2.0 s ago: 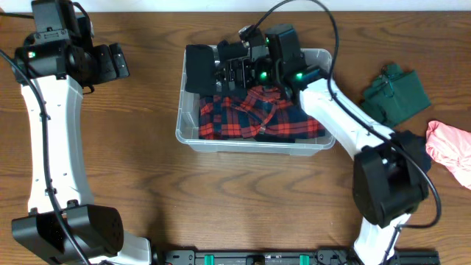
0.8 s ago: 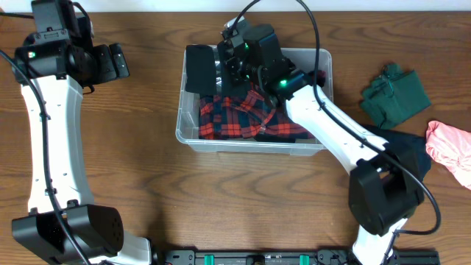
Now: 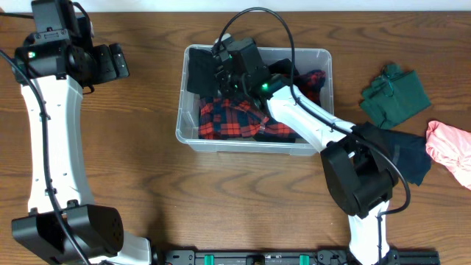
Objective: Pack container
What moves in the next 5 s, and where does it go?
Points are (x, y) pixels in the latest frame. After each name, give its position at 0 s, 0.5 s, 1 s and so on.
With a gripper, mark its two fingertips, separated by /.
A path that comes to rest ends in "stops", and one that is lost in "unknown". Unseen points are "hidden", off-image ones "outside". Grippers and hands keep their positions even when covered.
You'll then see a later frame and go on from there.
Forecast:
green folded garment: (395, 96) (395, 96) (395, 96) (395, 96) (395, 96) (395, 96) (395, 96) (395, 95) (396, 92) (397, 88) (354, 47)
robot's right gripper: (215, 74)/(225, 68) (198, 70)/(227, 51) (201, 81)/(225, 67) (202, 81)/(230, 65) (280, 36)/(320, 25) (400, 76)/(431, 100) (394, 99)/(418, 124) (388, 104)/(410, 126) (393, 108)/(398, 113) (402, 87)/(403, 87) (354, 58)/(355, 58)

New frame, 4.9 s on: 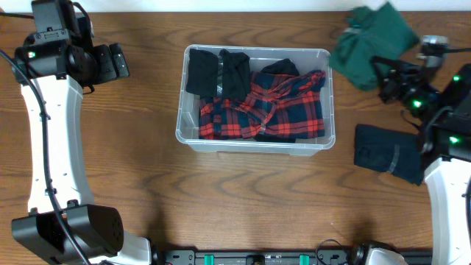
clear plastic bin: (255, 99) (255, 99) (255, 99) (262, 99) stops
green folded garment: (372, 46) (278, 49) (275, 66) (285, 70) (290, 73) (289, 73) (288, 75) stops
robot's right gripper: (373, 59)/(374, 59) (288, 63)/(289, 62) (285, 73)/(286, 73) (303, 72)/(327, 70) (301, 72)/(329, 66) (286, 60)/(323, 49) (277, 81)/(308, 72) (274, 79)/(306, 71) (300, 65)/(338, 60) (368, 110)/(403, 131) (382, 130)/(405, 159)

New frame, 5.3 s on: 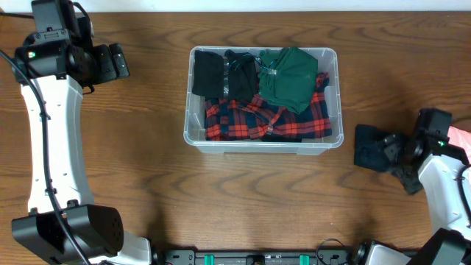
navy folded garment: (392, 154) (392, 154) (392, 152) (392, 150) (381, 127) (371, 103) (325, 96) (315, 106) (306, 114) stops
robot's right gripper: (388, 151)/(408, 182) (394, 153)/(406, 186) (395, 147)/(407, 177) (398, 154)/(399, 156) (389, 133)/(391, 134) (391, 102)/(392, 104) (322, 96)/(324, 98) (315, 111)/(319, 116) (290, 101)/(318, 115) (285, 112)/(316, 107) (319, 99)/(319, 99)

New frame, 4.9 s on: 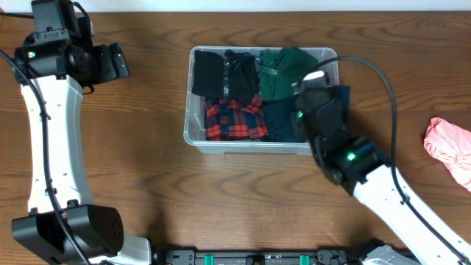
pink garment: (453, 151) (453, 151) (453, 151) (453, 151) (453, 151) (453, 151) (453, 151) (453, 151) (453, 151) (448, 145) (442, 139)
robot's right gripper: (310, 101)/(311, 101) (319, 109)/(319, 109) (315, 118)/(315, 118) (307, 94)/(349, 89) (404, 106)/(441, 132) (441, 126)/outside (425, 144)/(457, 158) (421, 144)/(455, 150) (430, 147)/(458, 149) (434, 153)/(456, 155) (444, 155)/(444, 155)

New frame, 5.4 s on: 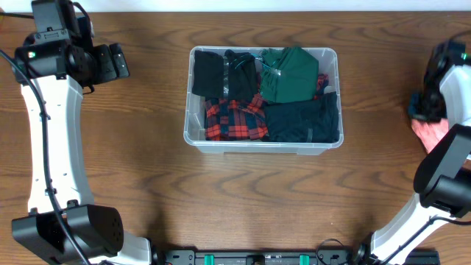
pink garment: (437, 133) (391, 75) (396, 42) (299, 50) (228, 59) (185, 73) (187, 91) (222, 99) (239, 97) (238, 108) (231, 120)
robot's right gripper: (427, 122)/(427, 122) (392, 66)/(392, 66) (406, 34)/(406, 34) (286, 33)/(286, 33) (191, 43)/(191, 43) (181, 72)/(181, 72) (187, 95)/(187, 95) (215, 96)/(215, 96) (246, 93)/(246, 93) (247, 105)/(247, 105) (227, 112)/(246, 89)

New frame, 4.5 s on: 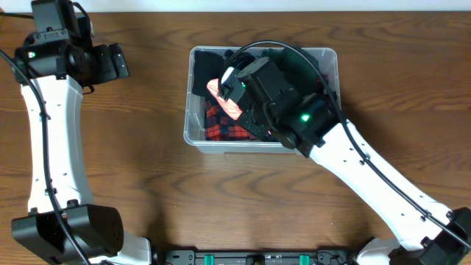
pink garment: (238, 108) (231, 120) (231, 120) (230, 121) (230, 121) (235, 119) stops
robot's right gripper: (247, 105)/(247, 105) (227, 112)/(246, 89) (235, 105)/(237, 103) (254, 124)/(254, 124) (252, 127)/(256, 124) (271, 92)/(312, 78) (304, 111)/(352, 95) (356, 66)/(412, 65) (365, 118)/(412, 118) (347, 143)/(388, 142) (347, 148)/(387, 147)

